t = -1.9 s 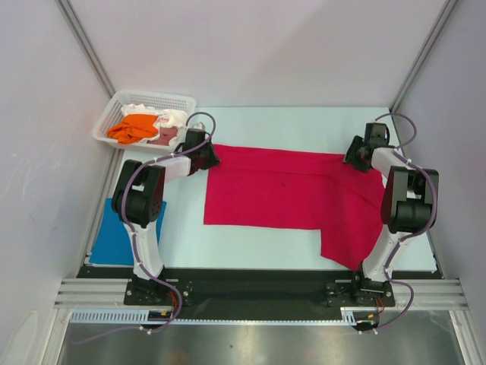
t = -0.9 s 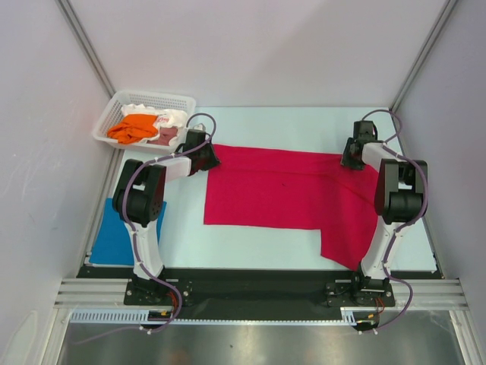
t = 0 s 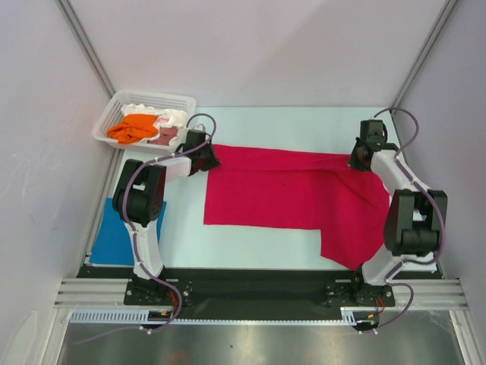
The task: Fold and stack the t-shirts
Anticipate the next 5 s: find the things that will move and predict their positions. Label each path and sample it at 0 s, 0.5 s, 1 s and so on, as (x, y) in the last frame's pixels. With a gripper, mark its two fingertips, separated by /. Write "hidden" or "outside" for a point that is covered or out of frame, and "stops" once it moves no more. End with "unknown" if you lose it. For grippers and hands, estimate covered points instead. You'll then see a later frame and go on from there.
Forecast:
robot's left gripper: (220, 164)/(220, 164) (218, 165)/(218, 165) (216, 166)/(216, 166) (213, 166)/(213, 166) (211, 166)/(215, 164) (271, 170)/(278, 169) (299, 172)/(304, 172) (295, 172)/(300, 170) (342, 198)/(347, 199) (331, 197)/(339, 199) (329, 198)/(337, 200)
robot's right gripper: (354, 167)/(354, 167) (346, 192)/(346, 192) (345, 194)/(345, 194) (341, 193)/(341, 193) (331, 195)/(337, 198) (372, 184)/(383, 201) (379, 167)/(386, 177) (377, 167)/(386, 178) (376, 178)/(387, 191) (380, 182)/(391, 195) (380, 182)/(391, 195)

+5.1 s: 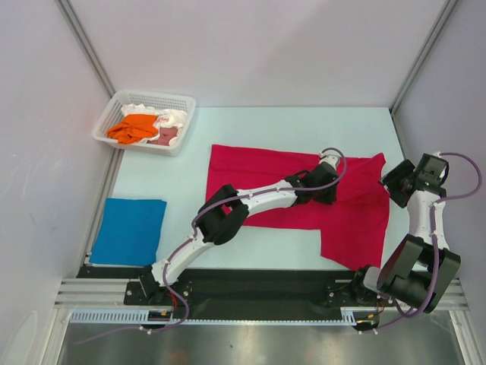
robot's left gripper: (331, 198)/(336, 200) (331, 201)/(332, 201) (331, 202)/(341, 204) (334, 200)/(334, 200) (323, 201)/(323, 201) (324, 198)/(331, 200) stops
robot's right gripper: (380, 182)/(391, 195) (381, 198)/(391, 211) (381, 201)/(390, 218) (382, 200)/(390, 215) (383, 202)/(389, 212) (375, 207)/(381, 216) (375, 206)/(379, 213) (376, 207)/(378, 211) (377, 209)/(377, 209) (384, 213)/(384, 213) (382, 212)/(387, 221)

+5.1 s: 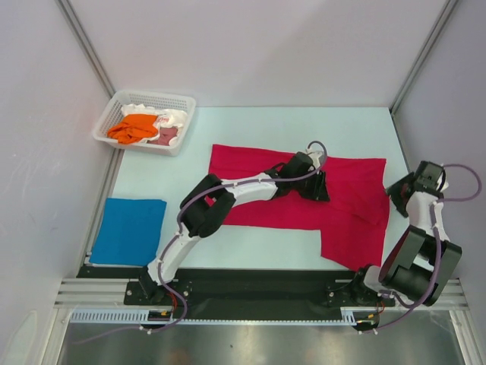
robot's left gripper: (322, 198)/(329, 199) (269, 149)/(276, 148) (240, 155)/(246, 154) (239, 155)/(244, 153) (236, 154)/(241, 152) (234, 154)/(240, 151) (217, 154)/(225, 152) (208, 226)/(216, 223) (206, 221)/(212, 218) (207, 226)/(216, 222) (212, 221)/(217, 219)
robot's right gripper: (388, 196)/(397, 208) (373, 159)/(385, 170) (373, 160)/(381, 167) (379, 156)/(387, 163) (384, 162)/(384, 162) (386, 155)/(388, 157) (384, 155)/(402, 171) (323, 172)/(347, 182) (325, 181)/(350, 191) (325, 186)/(350, 195) (327, 187)/(352, 196)

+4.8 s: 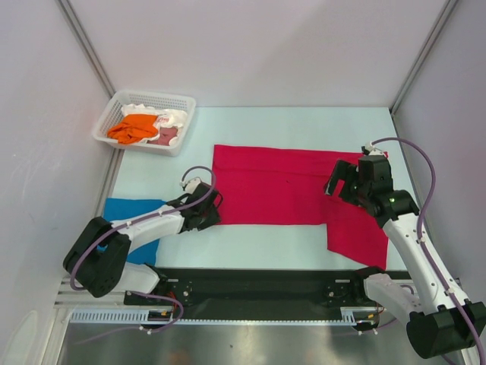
red t-shirt: (311, 194) (311, 194) (311, 194) (311, 194) (311, 194) (311, 194) (311, 194) (311, 194) (312, 193) (315, 191) (317, 186)
robot's left gripper: (210, 223)/(218, 219) (215, 219)/(215, 219) (219, 212)/(219, 212) (223, 210)/(223, 210) (225, 208)/(225, 208) (225, 209)/(225, 209) (225, 209)/(225, 209) (224, 207)/(224, 207) (224, 207)/(224, 207) (219, 198)/(219, 198) (214, 184)/(214, 184)
robot's right gripper: (326, 187)/(351, 196) (345, 198)/(365, 212) (378, 223)/(384, 237) (387, 234)/(392, 246) (386, 234)/(391, 245) (388, 233)/(391, 240) (389, 233)/(389, 233) (387, 235)/(387, 235) (388, 233)/(388, 233) (397, 211)/(397, 211) (394, 203)/(394, 203)

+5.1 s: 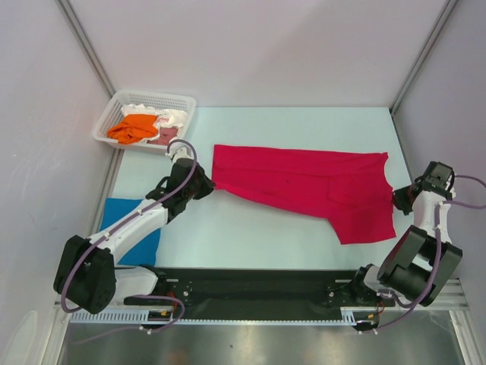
red t-shirt: (317, 186) (312, 179) (310, 176) (307, 174) stops
robot's left gripper: (213, 184)/(213, 184) (212, 183)/(212, 183) (212, 178)/(212, 178) (212, 175)/(212, 175) (213, 173)/(213, 173) (214, 172)/(214, 172) (204, 169)/(212, 164) (230, 184)/(236, 182) (231, 186)/(235, 185) (231, 187)/(233, 186) (227, 188)/(229, 187)
robot's right gripper: (394, 202)/(394, 202) (395, 189)/(395, 189) (390, 177)/(390, 177) (390, 169)/(390, 169) (390, 165)/(390, 165) (386, 159)/(386, 159) (367, 142)/(373, 147) (318, 181)/(325, 185) (318, 186)/(318, 186) (320, 187)/(320, 187) (321, 180)/(321, 180)

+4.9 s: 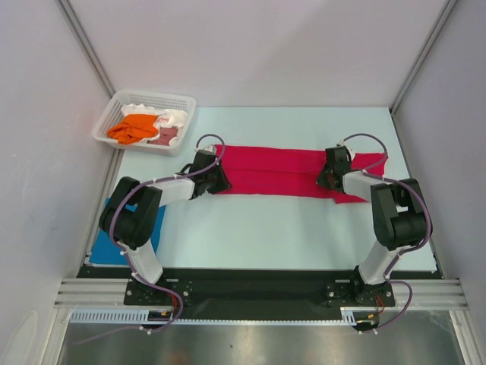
robot's left gripper: (229, 187)/(231, 186) (226, 188)/(227, 188) (221, 187)/(222, 186) (228, 182)/(231, 182) (264, 178)/(272, 177) (324, 172)/(330, 170) (330, 175)/(336, 173) (329, 179)/(335, 177) (332, 177)/(335, 176) (331, 176)/(333, 175) (331, 174)/(331, 174)
robot's right gripper: (321, 182)/(321, 182) (323, 177)/(323, 177) (323, 172)/(323, 172) (325, 166)/(327, 167) (376, 176)/(381, 181) (380, 175)/(386, 180) (376, 172)/(382, 177) (383, 170)/(387, 174) (378, 177)/(381, 180) (378, 175)/(378, 175) (381, 169)/(381, 169)

